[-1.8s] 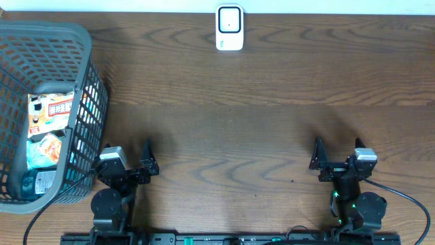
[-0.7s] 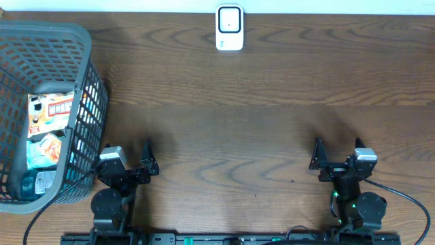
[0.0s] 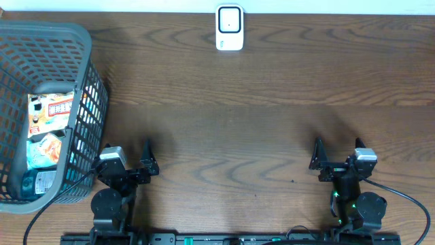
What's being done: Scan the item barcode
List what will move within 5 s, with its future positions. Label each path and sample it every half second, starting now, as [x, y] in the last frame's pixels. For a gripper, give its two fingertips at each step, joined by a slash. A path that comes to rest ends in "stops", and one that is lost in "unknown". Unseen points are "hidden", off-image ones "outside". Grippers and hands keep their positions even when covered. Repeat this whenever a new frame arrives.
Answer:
left gripper: [107, 143]/[148, 140] [107, 143]/[148, 140] [107, 143]/[148, 140] [107, 143]/[148, 140] [107, 143]/[148, 140] [107, 143]/[148, 140] [107, 143]/[148, 140] [107, 143]/[148, 140] [108, 143]/[148, 140] [113, 138]/[154, 138] [105, 111]/[151, 115]

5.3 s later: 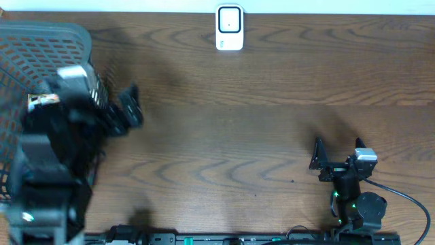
left gripper: [83, 79]/[135, 84] [43, 91]/[84, 100] [3, 102]/[33, 116] [36, 132]/[58, 138] [39, 139]/[56, 145] [33, 134]/[46, 139] [16, 123]/[31, 128] [24, 127]/[44, 133] [29, 139]/[50, 145] [30, 146]/[48, 151] [27, 143]/[40, 148]

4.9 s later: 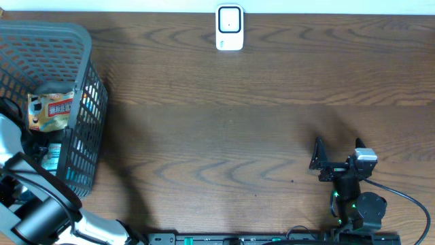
left gripper: [31, 147]/[45, 151] [8, 129]/[23, 133] [133, 78]/[150, 83] [209, 96]/[222, 105] [222, 111]/[234, 119] [215, 116]/[237, 129] [174, 105]/[208, 119] [67, 65]/[114, 71] [7, 102]/[37, 112] [34, 136]/[58, 143] [35, 145]/[55, 153]

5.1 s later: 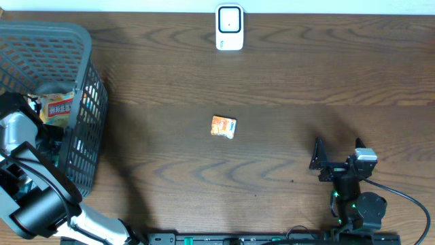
light blue wipes pack: hidden [52, 157] [52, 157] [52, 157] hidden hidden hidden [116, 81] [186, 114] [193, 120] [193, 120]
left gripper: [35, 146]/[54, 154] [17, 134]/[31, 141] [8, 129]/[25, 136] [23, 136]/[47, 144] [36, 148]/[55, 156] [37, 146]/[49, 153] [64, 102]/[80, 107] [108, 80]/[125, 84] [179, 109]/[195, 112] [181, 101]/[215, 109] [95, 60]/[131, 68]

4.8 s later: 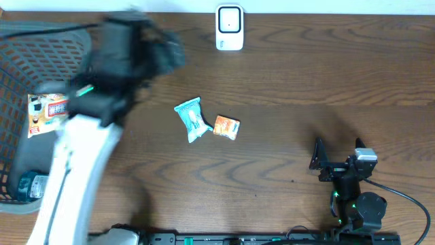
light blue wipes pack: [193, 120] [193, 120] [193, 120] [193, 120] [193, 120] [193, 120] [193, 120] [193, 120] [199, 123] [206, 128] [211, 131]
yellow snack bag: [57, 112] [57, 112] [57, 112] [56, 109] [54, 105] [38, 81] [80, 83] [137, 93] [159, 101] [172, 109] [179, 114]
left gripper: [143, 48]/[182, 57] [0, 85]/[29, 88] [39, 90]/[46, 127] [52, 94]/[55, 118] [52, 94]/[54, 110] [27, 76]/[35, 85] [72, 76]/[84, 83] [135, 82]/[150, 89] [158, 91]/[175, 99] [170, 100]/[190, 110] [148, 107]/[172, 119]

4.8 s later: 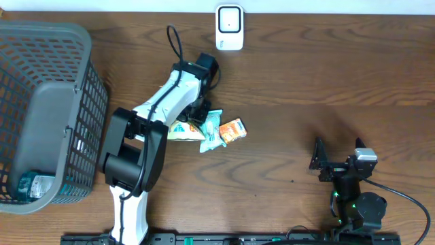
teal bottle with white label: [44, 186] [44, 186] [44, 186] hidden hidden hidden hidden hidden [52, 178] [53, 175] [54, 171]
left gripper: [177, 106]/[198, 117] [106, 109]/[133, 121] [35, 111]/[67, 124] [11, 125]/[43, 137] [19, 145]/[48, 156] [27, 166]/[52, 175] [29, 170]/[53, 177] [30, 173]/[53, 181] [34, 168]/[54, 179] [37, 164]/[55, 176] [38, 160]/[55, 173]

